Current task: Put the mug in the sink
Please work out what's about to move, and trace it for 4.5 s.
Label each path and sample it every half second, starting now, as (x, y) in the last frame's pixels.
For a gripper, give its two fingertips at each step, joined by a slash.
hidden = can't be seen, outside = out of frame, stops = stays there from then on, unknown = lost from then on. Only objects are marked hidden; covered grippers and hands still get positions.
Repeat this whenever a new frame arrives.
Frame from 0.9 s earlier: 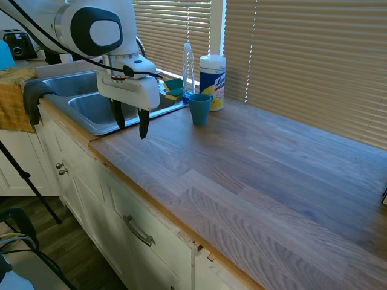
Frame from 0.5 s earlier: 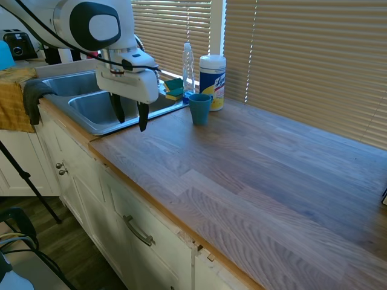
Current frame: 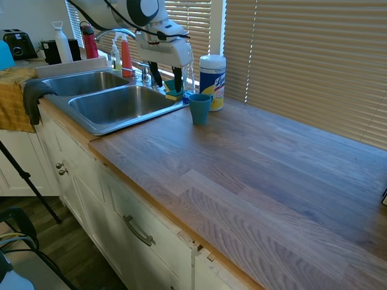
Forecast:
teal mug: (200, 109) (200, 109) (200, 109) (200, 109) (199, 108) (195, 104) (163, 85) (143, 100) hidden hidden
robot gripper: (160, 86)/(178, 92) (169, 93)/(185, 98) (177, 100)/(192, 104) (185, 106)/(197, 109) (186, 106)/(194, 108) (185, 100)/(188, 102) (152, 81)/(156, 83) (133, 98)/(137, 99) (136, 112)/(140, 113) (138, 125)/(142, 126)

